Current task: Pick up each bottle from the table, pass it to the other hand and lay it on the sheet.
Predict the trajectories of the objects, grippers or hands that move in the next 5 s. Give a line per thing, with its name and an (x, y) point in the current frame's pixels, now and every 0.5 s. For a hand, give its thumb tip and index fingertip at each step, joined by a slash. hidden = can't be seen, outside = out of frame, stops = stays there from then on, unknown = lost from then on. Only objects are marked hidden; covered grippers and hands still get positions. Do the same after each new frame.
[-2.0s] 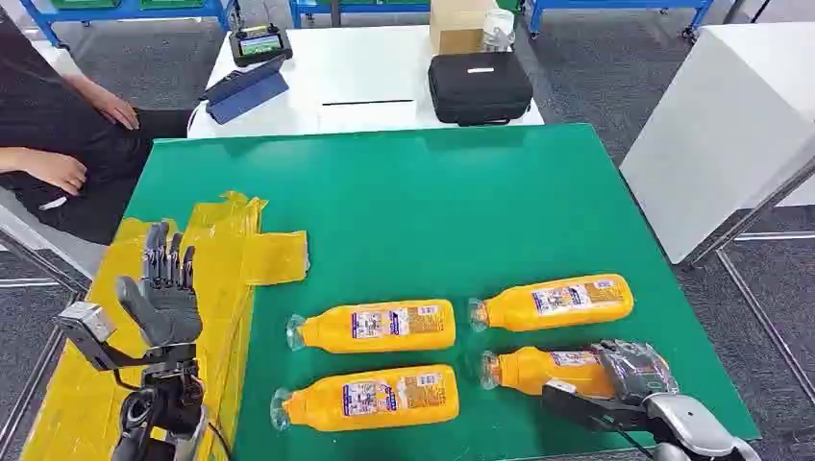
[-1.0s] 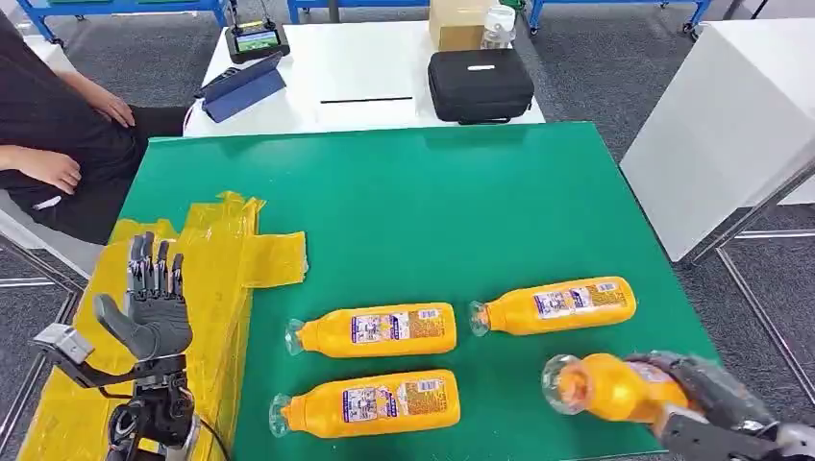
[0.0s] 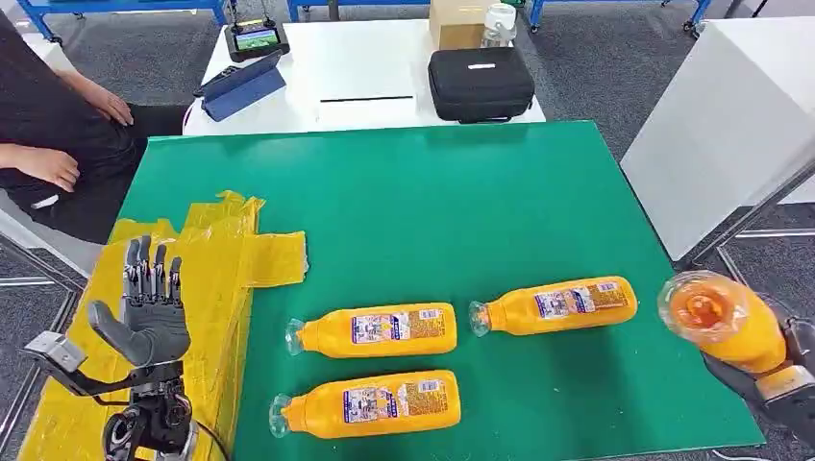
orange juice bottle: (730, 325) (602, 143) (498, 106) (478, 116) (397, 126) (355, 134) (336, 149) (303, 167) (279, 175) (272, 179) (278, 176)
left robot hand: (94, 304)/(132, 241) (195, 242)/(204, 181) (256, 234)/(225, 167) (266, 238)/(229, 169) (276, 235)/(243, 166) (279, 234)/(247, 165) (282, 231)/(248, 164) (287, 227)/(250, 157) (303, 229)/(261, 141) (299, 226)/(265, 138) (267, 206)/(248, 148)
right robot hand: (703, 357)/(769, 309) (581, 187)/(647, 140) (486, 153)/(536, 104) (472, 163)/(516, 110) (408, 175)/(432, 119) (374, 185)/(392, 129) (359, 199)/(373, 142) (335, 217)/(342, 157) (312, 232)/(316, 167) (305, 238)/(309, 173) (306, 238)/(316, 173)

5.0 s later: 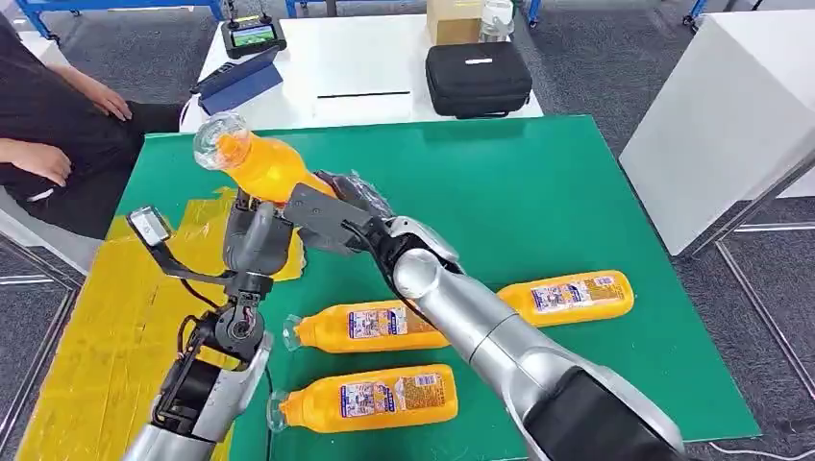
orange juice bottle: (278, 176) (270, 176) (267, 176) (284, 188) (301, 200) (301, 194) (308, 186) (309, 187) (309, 189) (307, 195) (303, 196)
left robot hand: (267, 206)/(248, 148) (269, 206)/(246, 150) (266, 205)/(242, 149) (286, 195)/(252, 131) (306, 186)/(262, 113) (309, 185)/(269, 112) (309, 191)/(312, 139) (311, 192)/(308, 142) (311, 194)/(304, 145) (307, 198)/(300, 148) (302, 200)/(291, 150)
right robot hand: (306, 238)/(316, 173) (303, 239)/(311, 178) (299, 242)/(309, 180) (311, 247)/(322, 186) (322, 252)/(335, 192) (323, 246)/(337, 187) (332, 239)/(344, 180) (332, 239)/(345, 180) (329, 240)/(339, 175) (320, 242)/(324, 163) (317, 242)/(319, 166)

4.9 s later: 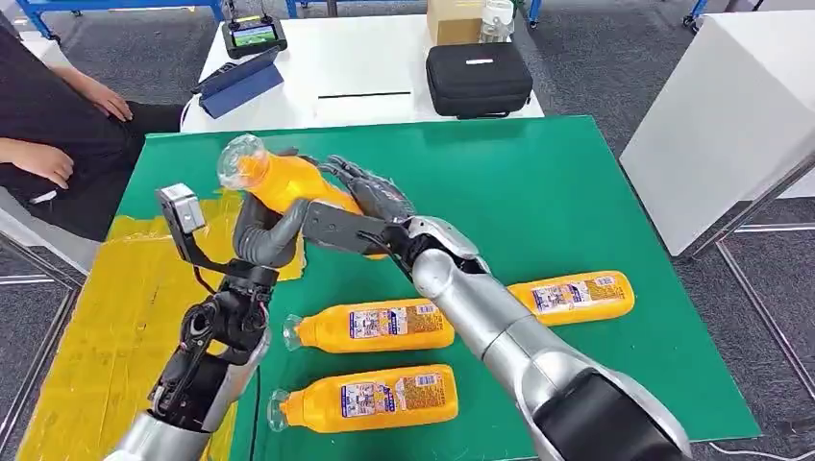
orange juice bottle: (304, 196) (295, 195) (244, 209) (244, 242) (219, 255) (237, 250) (247, 252) (243, 255) (183, 188) (166, 90) (189, 98)
left robot hand: (303, 201)/(294, 150) (298, 196)/(276, 146) (233, 177)/(189, 143) (210, 180)/(172, 146) (201, 195)/(167, 160) (206, 209)/(154, 163) (161, 213)/(111, 164) (79, 243)/(84, 171) (67, 260)/(101, 190) (71, 256)/(104, 186) (71, 250)/(104, 180)
right robot hand: (318, 242)/(318, 164) (313, 242)/(320, 172) (307, 264)/(303, 192) (328, 258)/(324, 183) (384, 241)/(384, 165) (416, 238)/(419, 163) (458, 237)/(464, 158) (493, 269)/(508, 187) (550, 329)/(576, 269) (564, 317)/(592, 259) (561, 314)/(586, 259)
human hand on the left: (70, 162)/(73, 174) (71, 160)/(74, 172) (72, 158)/(77, 168) (75, 149)/(84, 158) (67, 136)/(79, 144) (64, 136)/(78, 146) (108, 154)/(122, 161) (191, 204)/(219, 199) (112, 169)/(129, 153) (108, 51)/(125, 24) (136, 48)/(157, 24)

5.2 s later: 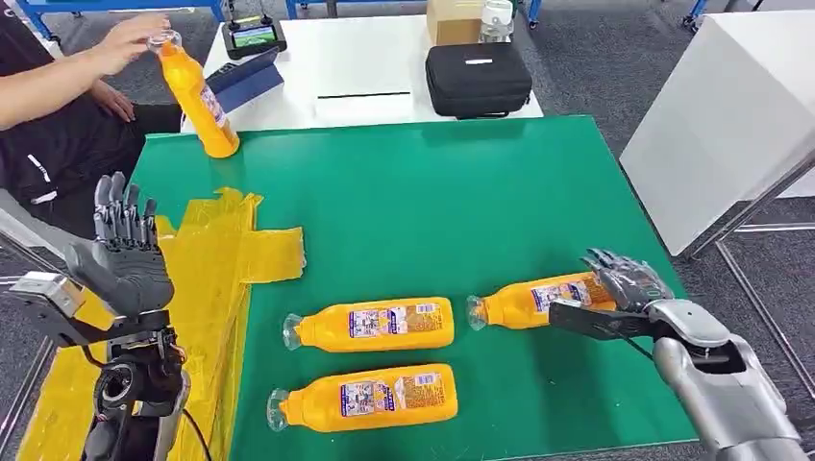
orange juice bottle: (556, 301) (553, 299) (554, 299) (570, 283) (562, 184) (473, 109) (368, 100) (319, 106) (308, 122) (299, 134) (276, 146)
left robot hand: (71, 247)/(103, 178) (76, 239)/(108, 170) (92, 216)/(128, 153) (104, 220)/(138, 160) (159, 229)/(169, 173) (252, 209)/(232, 150) (286, 196)/(248, 133) (307, 190)/(260, 126) (319, 187)/(268, 125) (326, 186)/(274, 125) (315, 179)/(281, 113)
right robot hand: (560, 313)/(583, 259) (548, 321)/(555, 264) (551, 322)/(561, 274) (567, 312)/(581, 261) (563, 228)/(590, 167) (471, 164)/(510, 100) (376, 159)/(415, 100) (334, 167)/(367, 106) (328, 183)/(349, 118) (326, 192)/(339, 125) (313, 205)/(320, 133)
human hand on the left: (146, 47)/(169, 24) (190, 70)/(214, 65) (179, 87)/(196, 88) (142, 104)/(153, 112) (134, 102)/(155, 115) (126, 96)/(149, 108) (116, 84)/(141, 94) (106, 71)/(131, 80) (95, 59)/(121, 68) (93, 53)/(118, 61) (94, 54)/(117, 61)

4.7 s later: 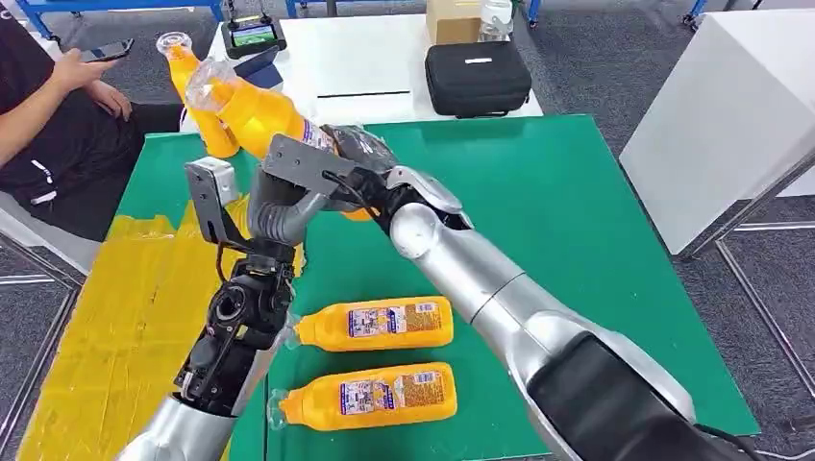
orange juice bottle: (283, 139) (271, 152) (269, 172) (260, 181) (245, 184) (225, 192) (206, 200) (210, 229) (224, 263) (224, 254) (231, 239)
left robot hand: (322, 188)/(278, 115) (309, 172)/(283, 112) (307, 177)/(280, 128) (296, 181)/(274, 142) (278, 187)/(264, 153) (253, 202)/(248, 160) (229, 218)/(232, 167) (232, 245)/(239, 200) (247, 272)/(254, 237) (235, 262)/(230, 213) (209, 225)/(181, 175)
right robot hand: (318, 201)/(326, 129) (309, 208)/(316, 136) (307, 225)/(311, 154) (297, 235)/(302, 163) (292, 242)/(297, 170) (324, 263)/(325, 190) (356, 283)/(353, 211) (382, 308)/(374, 232) (400, 340)/(383, 261) (392, 386)/(363, 313) (368, 413)/(349, 338)
human hand on the left: (90, 53)/(117, 62) (97, 55)/(117, 60) (94, 54)/(116, 63) (94, 55)/(117, 64) (96, 57)/(118, 63) (97, 54)/(117, 61) (98, 51)/(115, 58) (105, 54)/(122, 58) (119, 61)/(136, 60) (145, 63)/(160, 65) (157, 71)/(170, 78)

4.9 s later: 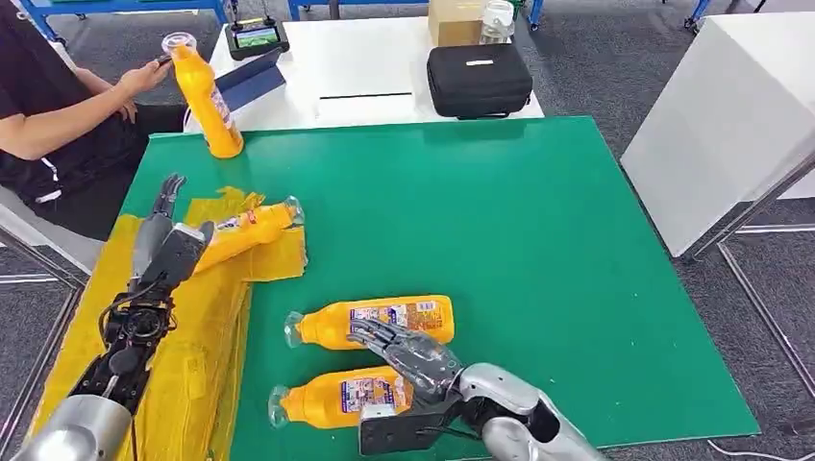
orange juice bottle: (230, 238) (231, 242) (231, 246) (232, 250) (208, 168) (183, 136) stops
orange juice bottle: (369, 396) (369, 394) (369, 393) (369, 391) (372, 392) (432, 290) (475, 195) (449, 138) (400, 134) (350, 140) (305, 149)
left robot hand: (209, 227)/(181, 177) (210, 218)/(183, 168) (211, 209)/(185, 158) (211, 200)/(187, 149) (213, 195)/(192, 152) (176, 204)/(169, 168) (221, 194)/(206, 160) (292, 195)/(267, 134) (309, 189)/(282, 127) (311, 181)/(285, 126) (313, 174)/(288, 125)
right robot hand: (367, 413)/(348, 336) (371, 416)/(355, 345) (374, 419)/(363, 354) (378, 423)/(371, 363) (383, 422)/(374, 363) (443, 357)/(463, 280) (478, 261)/(512, 187) (451, 194)/(479, 127) (409, 191)/(429, 122) (367, 202)/(380, 129) (330, 215)/(336, 137)
human hand on the left: (157, 61)/(171, 65) (157, 113)/(166, 128) (158, 165)/(161, 191) (159, 216)/(157, 255) (172, 177)/(189, 201) (177, 158)/(202, 192) (159, 88)/(174, 95) (144, 59)/(155, 69) (126, 50)/(143, 59) (107, 44)/(134, 50) (93, 39)/(126, 44)
human hand on the right: (131, 103)/(135, 122) (135, 109)/(138, 126) (139, 114)/(141, 130) (143, 120)/(144, 134) (148, 121)/(148, 135) (139, 110)/(140, 126) (136, 106)/(138, 125) stops

